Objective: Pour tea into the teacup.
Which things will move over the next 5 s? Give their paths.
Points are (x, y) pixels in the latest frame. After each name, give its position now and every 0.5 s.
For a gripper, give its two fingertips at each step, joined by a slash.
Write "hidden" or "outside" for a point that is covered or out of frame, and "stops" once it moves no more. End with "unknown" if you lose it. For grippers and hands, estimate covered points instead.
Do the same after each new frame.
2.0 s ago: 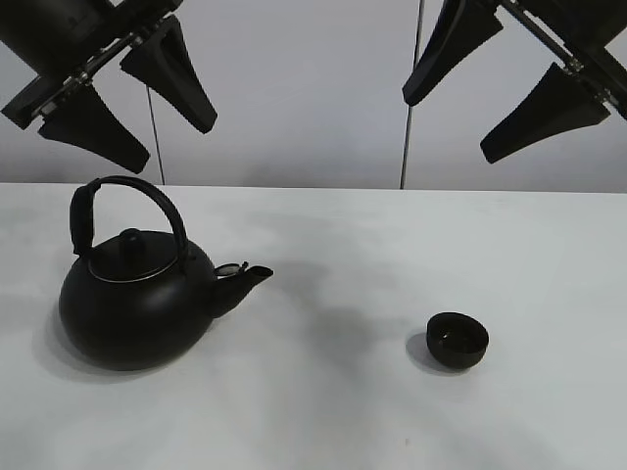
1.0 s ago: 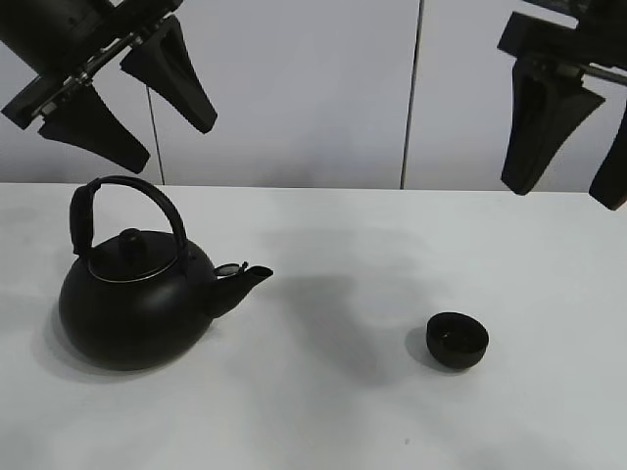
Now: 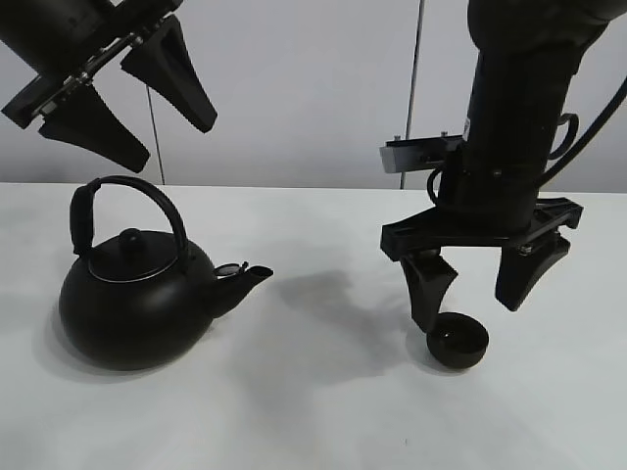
small black teacup: (457, 341) (456, 340) (450, 327) (387, 313) (340, 326) (324, 352) (322, 349) stops
right gripper: (425, 330)/(509, 308) (419, 358)/(496, 339) (423, 341)/(487, 327) (363, 327)/(422, 314) (316, 343)/(375, 325) (302, 372)/(360, 349) (298, 373)/(361, 346) (295, 373)/(362, 343) (293, 372)/(370, 340) (312, 304)/(393, 276) outside

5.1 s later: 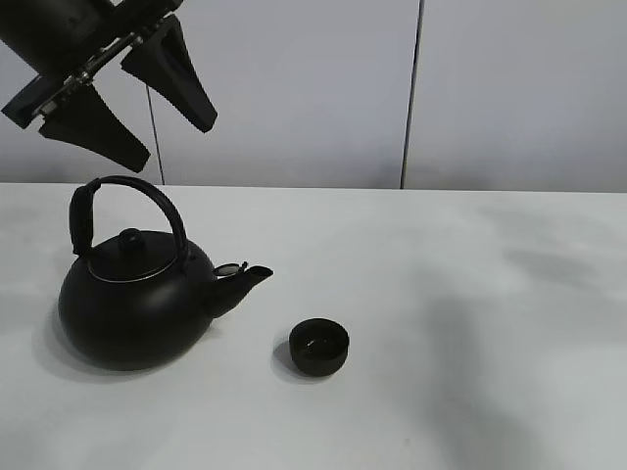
left gripper: (142, 166)/(209, 126) (142, 166)/(209, 126) (142, 166)/(209, 126) (142, 166)/(209, 126) (142, 166)/(209, 126) (142, 166)/(209, 126) (132, 157)/(197, 126) outside outside outside (33, 129)/(12, 123)

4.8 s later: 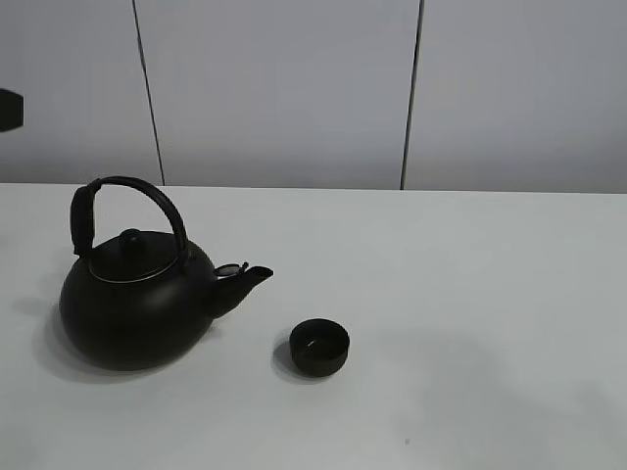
black teapot: (145, 287) (145, 287) (145, 287) (145, 287) (142, 286) (137, 285) (136, 289) (173, 287) (210, 262) (204, 263) (199, 272)
left gripper: (22, 111)/(2, 106) (56, 156)/(32, 150) (88, 195)/(61, 189) (105, 220)/(82, 214) (105, 223)/(90, 218) (102, 216)/(90, 211) (105, 213)/(94, 210) (143, 205)/(133, 201) (181, 183)/(172, 180) (177, 184)/(169, 181) (175, 192)/(167, 188)

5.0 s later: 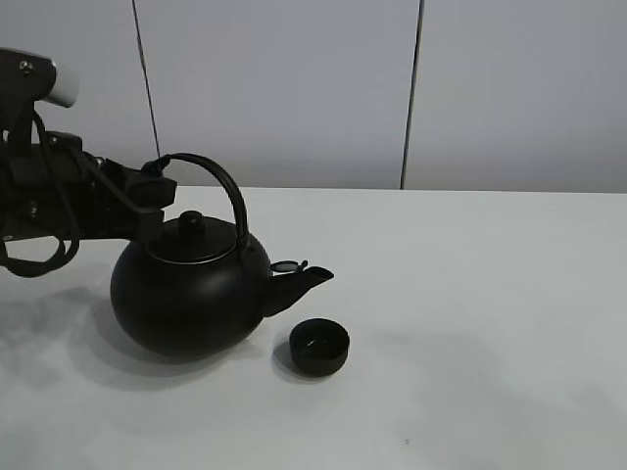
black teapot: (199, 273) (186, 273) (187, 280) (183, 284) (172, 284) (167, 287) (165, 286) (165, 287) (166, 287) (164, 280) (170, 288)
left gripper: (174, 193)/(167, 189) (163, 192)/(155, 188) (168, 197)/(160, 193) (167, 199)/(159, 195) (160, 198)/(152, 194) (153, 203)/(145, 199) (151, 202)/(143, 198) (150, 205)/(142, 201) (150, 205)/(142, 201) (148, 198)/(141, 194) (156, 204)/(148, 200)

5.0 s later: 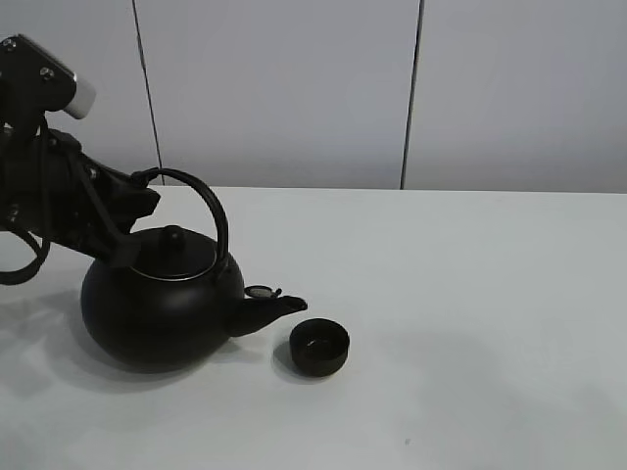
black teapot: (170, 288) (170, 291) (168, 285) (167, 284) (167, 284) (173, 279) (180, 273) (190, 263) (164, 255) (124, 278) (115, 294)
left gripper: (156, 204)/(148, 200) (155, 207)/(147, 204) (155, 203)/(147, 199) (155, 202)/(147, 198) (155, 202)/(147, 198) (157, 198)/(149, 194) (159, 194)/(151, 190) (162, 186)/(154, 182) (124, 182)/(115, 178) (84, 202)/(74, 198) (78, 213)/(67, 209)

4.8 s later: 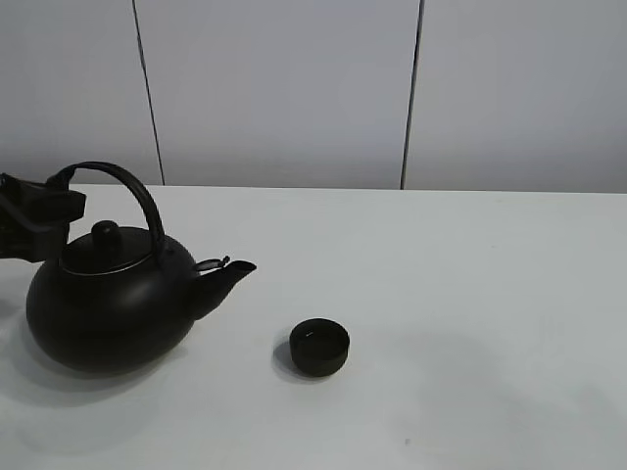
black teapot: (120, 286) (109, 306) (98, 327) (92, 341) (92, 347) stops
left gripper: (83, 207)/(72, 203) (71, 224)/(60, 219) (59, 241)/(47, 236) (48, 253)/(37, 248) (51, 253)/(37, 248) (50, 263)/(29, 256) (42, 285)/(11, 276) outside outside outside (23, 183)/(0, 178)

